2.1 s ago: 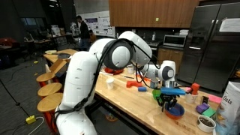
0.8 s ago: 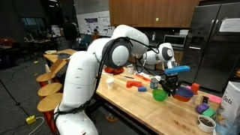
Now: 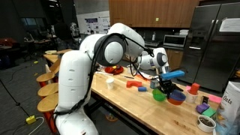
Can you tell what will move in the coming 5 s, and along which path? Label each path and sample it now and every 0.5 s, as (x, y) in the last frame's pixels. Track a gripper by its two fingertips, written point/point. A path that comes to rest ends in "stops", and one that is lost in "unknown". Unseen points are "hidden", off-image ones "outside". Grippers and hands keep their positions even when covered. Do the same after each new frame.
blue bowl: (176, 96) (177, 94) (177, 90) (177, 87) (171, 78) (166, 74) (163, 74) (159, 82) (160, 86) (161, 90) (161, 92)
orange bowl: (176, 98) (176, 95) (176, 92) (177, 88) (170, 79) (165, 75) (163, 75) (159, 84) (159, 88) (160, 91) (161, 93)
gripper: (170, 98)/(169, 98) (170, 97)/(169, 97) (172, 96)/(171, 96) (173, 96)/(172, 97) (169, 82)/(168, 83) (165, 79)/(164, 80) (162, 76)/(162, 77) (156, 85)/(156, 85) (155, 90)/(155, 90) (157, 92)/(156, 93) (157, 94)/(157, 94)

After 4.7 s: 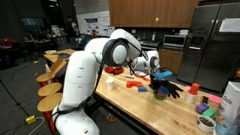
blue bowl: (161, 92) (161, 92) (161, 92) (161, 92) (161, 92) (161, 92) (161, 91) (161, 91) (161, 85) (162, 75) (163, 65)
orange bowl: (160, 93) (161, 93) (161, 93) (161, 93) (161, 93) (161, 93) (160, 92) (160, 92) (161, 86) (162, 76) (163, 67)
green bowl: (160, 94) (161, 94) (161, 94) (161, 94) (161, 94) (161, 94) (160, 93) (160, 93) (161, 87) (163, 77) (163, 68)
gripper: (157, 93)/(156, 94) (158, 94)/(156, 94) (161, 92)/(156, 94) (161, 90)/(154, 94) (159, 91)/(152, 95) (158, 93)/(151, 96) (156, 95)/(152, 97) (156, 95)/(154, 95) (158, 91)/(158, 92) (164, 80)/(163, 81) (162, 72)/(162, 73)

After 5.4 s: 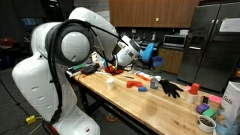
blue bowl: (157, 62) (145, 68) (132, 79) (128, 83) (125, 85) stops
orange bowl: (157, 63) (145, 69) (132, 80) (128, 83) (125, 86) stops
green bowl: (157, 65) (146, 70) (132, 80) (128, 84) (126, 87) (125, 88) stops
gripper: (156, 69)/(156, 70) (145, 72)/(145, 73) (130, 82)/(130, 83) (125, 86)/(124, 87) (121, 88)/(120, 89) (121, 89)/(118, 90) (125, 87)/(117, 91) (127, 83)/(119, 89) (124, 83)/(116, 90) (115, 87)/(109, 93) (115, 85)/(108, 89)

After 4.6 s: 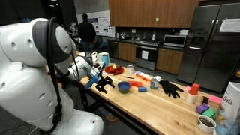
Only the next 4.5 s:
gripper: (115, 87)/(108, 93) (116, 83)/(109, 88) (119, 64)/(113, 71) (118, 43)/(114, 52) (115, 42)/(112, 50) (118, 44)/(114, 52) (117, 42)/(114, 50) (106, 40)/(106, 47) (96, 37)/(98, 44) (94, 36)/(96, 42)

